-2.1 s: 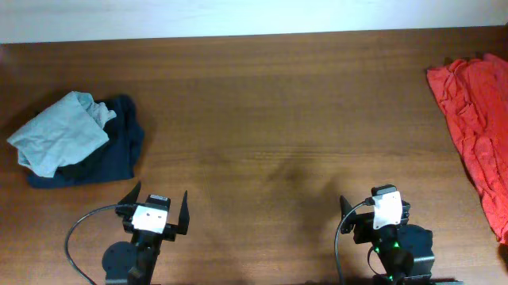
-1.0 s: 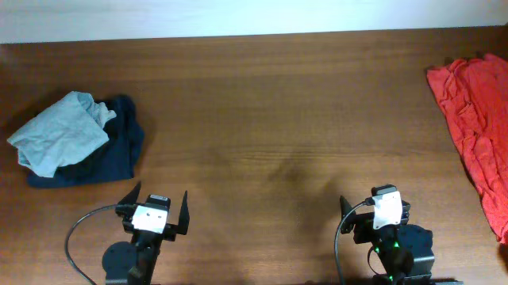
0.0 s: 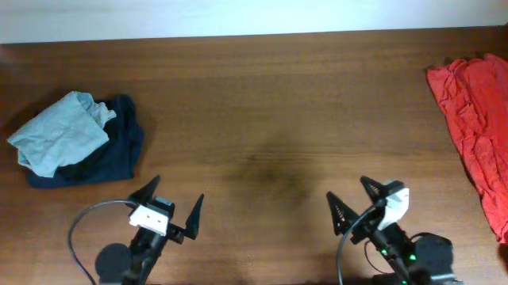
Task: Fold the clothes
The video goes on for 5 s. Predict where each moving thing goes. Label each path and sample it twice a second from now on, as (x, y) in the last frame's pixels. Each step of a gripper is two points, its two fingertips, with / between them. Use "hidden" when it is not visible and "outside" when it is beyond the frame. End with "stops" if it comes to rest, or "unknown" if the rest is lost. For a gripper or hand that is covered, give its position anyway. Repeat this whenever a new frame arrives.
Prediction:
red T-shirt with white logo: (475, 123) (475, 123) (475, 123) (475, 123) (475, 123) (475, 121) (471, 106) (413, 104) (337, 128) (291, 142) (290, 142)
robot's left gripper: (161, 177)/(201, 194) (151, 139)/(193, 150) (169, 133)/(205, 144) (163, 137)/(200, 145) (157, 141)/(195, 147) (157, 142)/(195, 148) (156, 137)/(195, 143) (155, 132)/(194, 139) (146, 124)/(188, 130) (196, 144)/(223, 153) (207, 149)/(230, 158)
robot's right gripper: (330, 193)/(362, 177) (357, 153)/(401, 156) (405, 105)/(443, 126) (462, 91)/(488, 117) (486, 107)/(506, 134) (486, 127)/(489, 132) outside (379, 48)/(380, 48) (325, 81)/(336, 80) (325, 96)/(345, 95) (327, 113)/(352, 118)

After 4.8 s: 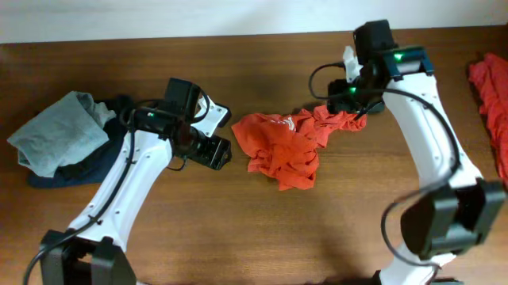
red T-shirt with white logo: (291, 142) (289, 142) (332, 139) (359, 144) (359, 144) (359, 144) (359, 143) (337, 142) (334, 144) (284, 146) (279, 146)
robot's left gripper: (207, 149)/(230, 158) (206, 151)/(229, 160) (206, 150)/(229, 159) (210, 149)/(236, 161) (263, 142)/(280, 162) (278, 131)/(294, 143) (281, 114)/(281, 114) (260, 98)/(260, 98) (247, 110)/(247, 110) (208, 94)/(208, 94) (203, 93)/(203, 93)
robot's right gripper: (329, 107)/(353, 108) (331, 117)/(332, 117) (446, 103)/(449, 105) (437, 110)/(460, 124) (402, 107)/(426, 120) (398, 111)/(421, 124) (397, 112)/(420, 125) (397, 112)/(420, 125) (397, 112)/(422, 126) (381, 133)/(405, 146) (379, 138)/(380, 138)

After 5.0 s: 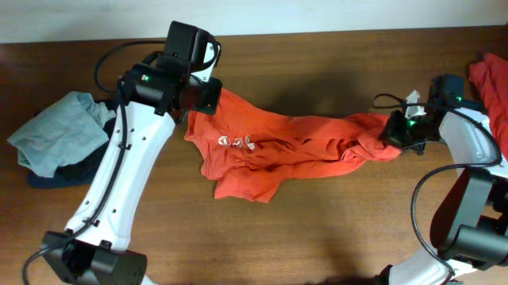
red T-shirt with white logo: (279, 146) (275, 146) (270, 146) (265, 147) (264, 147) (257, 146) (233, 149) (241, 195) (269, 180) (284, 142) (284, 133)
robot's left gripper: (203, 93)/(203, 93) (188, 92)/(188, 92) (174, 89)/(174, 89) (174, 89)/(174, 89) (174, 88)/(174, 88) (166, 81)/(166, 81) (83, 91)/(83, 91) (45, 146)/(45, 146) (123, 43)/(123, 43) (211, 34)/(215, 35) (181, 46)/(211, 55)
robot's right gripper: (379, 138)/(380, 138) (398, 144)/(399, 144) (402, 132)/(419, 148) (363, 159)/(384, 172) (361, 180)/(362, 181) (376, 171)/(376, 172) (450, 140)/(450, 140) (505, 151)/(505, 152) (483, 107)/(483, 108) (409, 69)/(412, 70) (410, 79)/(431, 93)

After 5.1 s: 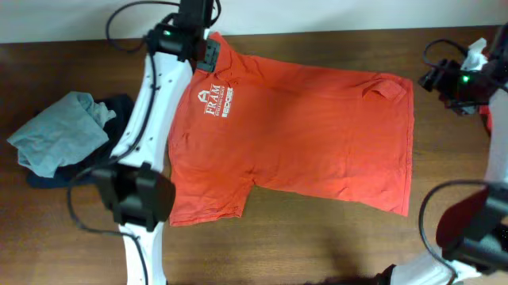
red T-shirt with white logo: (283, 133) (283, 133) (283, 133) (283, 133) (283, 133) (282, 134) (279, 147) (277, 151) (276, 144) stops
robot's left gripper: (174, 46)/(206, 56) (84, 90)/(132, 84) (149, 163)/(182, 158) (168, 214)/(187, 205) (184, 215)/(184, 215) (178, 212)/(178, 212) (163, 193)/(163, 193) (152, 152)/(152, 152) (180, 117)/(180, 117) (152, 111)/(169, 106) (159, 98)/(184, 97)
robot's right gripper: (418, 81)/(438, 96) (439, 109)/(475, 127) (381, 175)/(405, 195) (373, 189)/(396, 210) (374, 186)/(398, 209) (374, 200)/(375, 201) (390, 213)/(390, 213) (399, 187)/(399, 187) (380, 151)/(381, 152) (380, 143)/(389, 158) (379, 137)/(388, 149)

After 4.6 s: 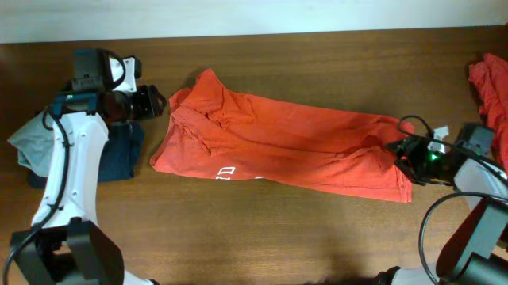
robot's left gripper: (147, 107)/(166, 102) (162, 103)/(187, 101) stops
robot's right gripper: (387, 146)/(395, 161) (377, 132)/(386, 144) (369, 126)/(376, 141) (383, 130)/(385, 133) (387, 147)/(396, 157) (392, 144)/(400, 154) (395, 143)/(399, 148) (396, 146)/(396, 146) (412, 143)/(412, 143) (421, 142)/(421, 142) (415, 156)/(420, 160)

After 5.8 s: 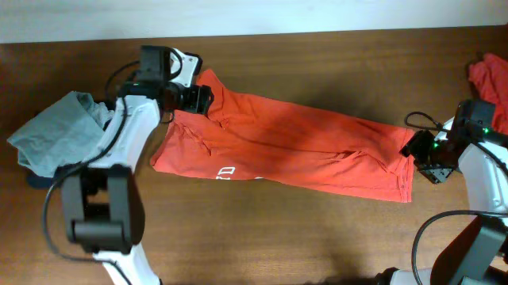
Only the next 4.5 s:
robot's left gripper: (187, 93)/(213, 98) (190, 92)/(203, 95) (196, 109)/(196, 109) (185, 85)/(185, 85) (181, 118)/(184, 118) (167, 118)/(193, 119) (162, 106)/(199, 109) stops

